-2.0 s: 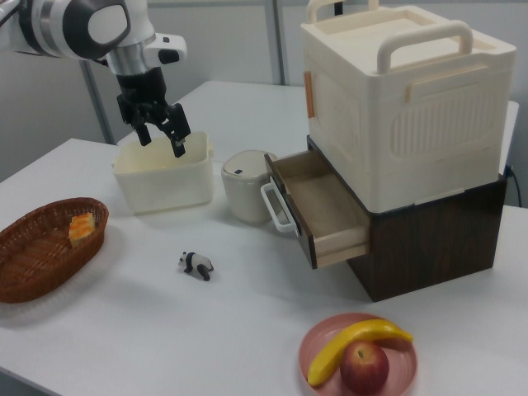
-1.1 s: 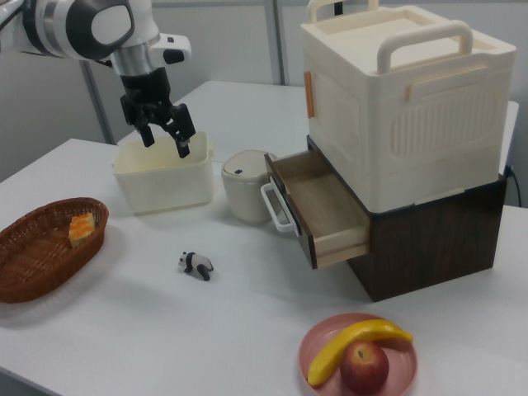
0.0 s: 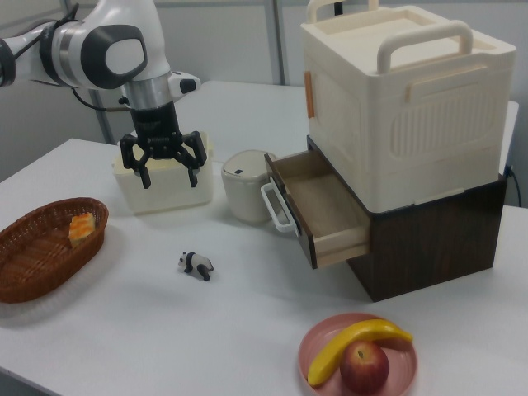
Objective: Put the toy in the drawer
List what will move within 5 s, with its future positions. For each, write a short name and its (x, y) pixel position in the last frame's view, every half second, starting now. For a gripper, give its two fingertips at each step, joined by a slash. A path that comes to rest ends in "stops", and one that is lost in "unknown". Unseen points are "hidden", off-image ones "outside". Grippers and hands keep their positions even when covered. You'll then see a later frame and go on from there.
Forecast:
gripper: (193, 185)/(152, 184) (193, 185)/(152, 184) (196, 186)/(152, 189) (205, 206)/(161, 214) (208, 214)/(166, 226) (216, 220)/(177, 236) (220, 236)/(184, 253) (217, 244)/(182, 262) (218, 256)/(184, 274) (216, 251)/(183, 269) (210, 258)/(191, 269)

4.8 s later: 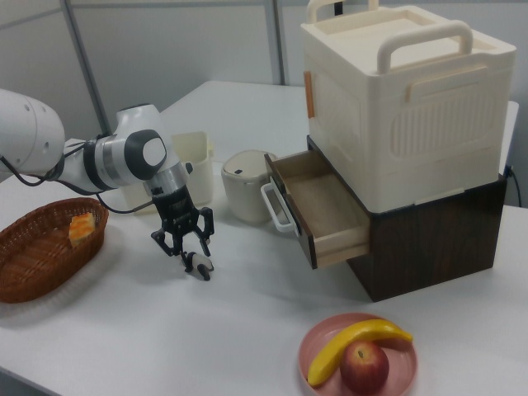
toy panda: (198, 265) (200, 265) (202, 243) (204, 206) (216, 176) (256, 168) (293, 162) (304, 174) (315, 185) (324, 196) (321, 196)
gripper: (210, 257)/(189, 268) (209, 260)/(195, 268) (211, 252)/(197, 260) (216, 203)/(201, 211) (221, 168)/(204, 171) (266, 150)/(249, 152) (308, 155)/(291, 155) (321, 165)/(304, 165) (322, 176)/(305, 176) (331, 177)/(301, 178) (331, 172)/(293, 173)

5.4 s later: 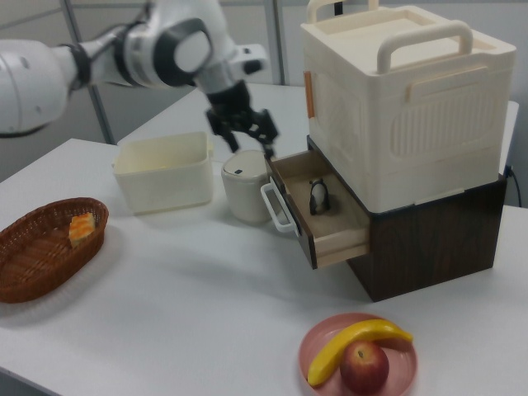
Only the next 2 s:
gripper: (273, 157)/(240, 152) (188, 148)/(161, 142) (177, 158)/(149, 151) (191, 155)/(159, 148) (190, 155)/(159, 148)

